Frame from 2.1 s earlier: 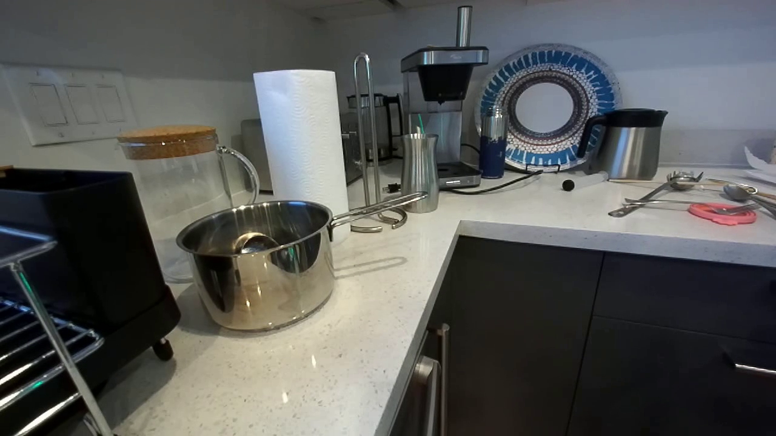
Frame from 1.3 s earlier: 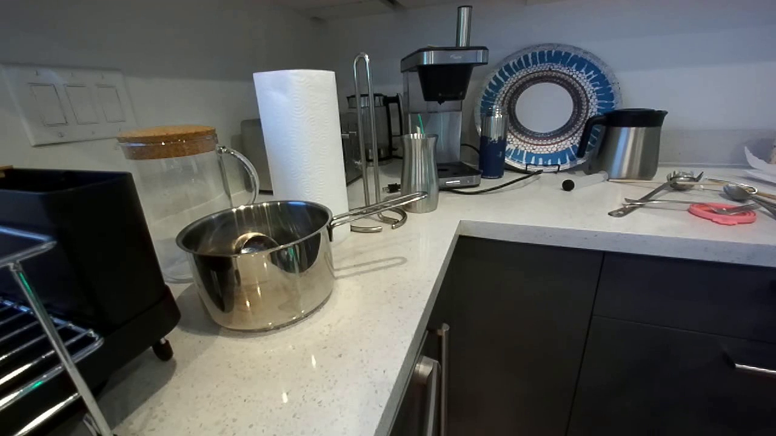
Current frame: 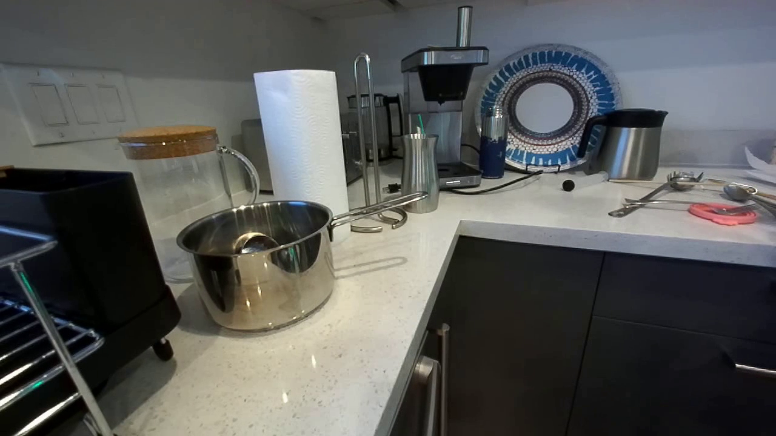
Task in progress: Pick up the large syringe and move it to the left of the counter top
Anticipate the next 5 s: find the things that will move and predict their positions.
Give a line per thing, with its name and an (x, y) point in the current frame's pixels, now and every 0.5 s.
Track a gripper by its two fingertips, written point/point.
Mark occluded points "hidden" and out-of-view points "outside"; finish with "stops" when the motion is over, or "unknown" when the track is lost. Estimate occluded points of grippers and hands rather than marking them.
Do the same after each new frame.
large clear plastic syringe: hidden hidden hidden (754, 134) (699, 138) (658, 144) (628, 150) (618, 147) (607, 151) (613, 147) (621, 156)
gripper: outside outside outside outside/(758, 129) (681, 138)/(663, 140) (638, 138)/(627, 142) (614, 150)/(610, 156) (603, 147)/(603, 153) (592, 151)/(592, 157) (592, 147)/(597, 152) (616, 163)/(622, 169)

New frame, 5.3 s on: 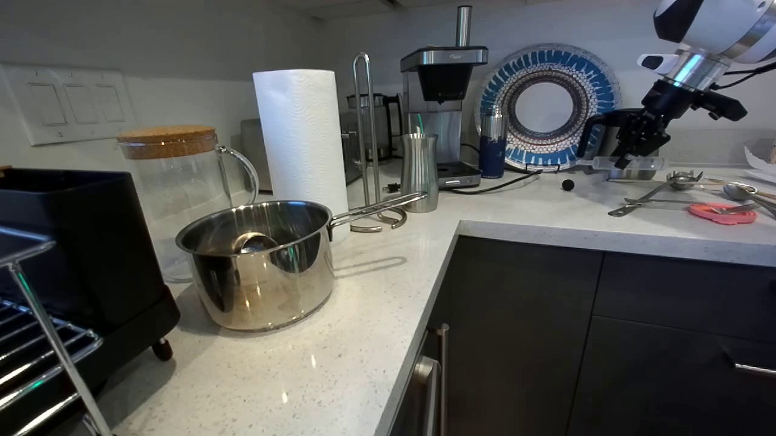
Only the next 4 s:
large clear plastic syringe: (627, 163) (618, 169) (610, 175) (601, 181) (598, 182) stops
gripper: (613, 163)/(619, 169) (603, 170)/(610, 176) (594, 177)/(603, 183) (590, 182)/(600, 189) (580, 178)/(598, 192) (568, 153)/(594, 175) (578, 131)/(594, 150) (631, 112)/(635, 126) (670, 127)/(664, 133)

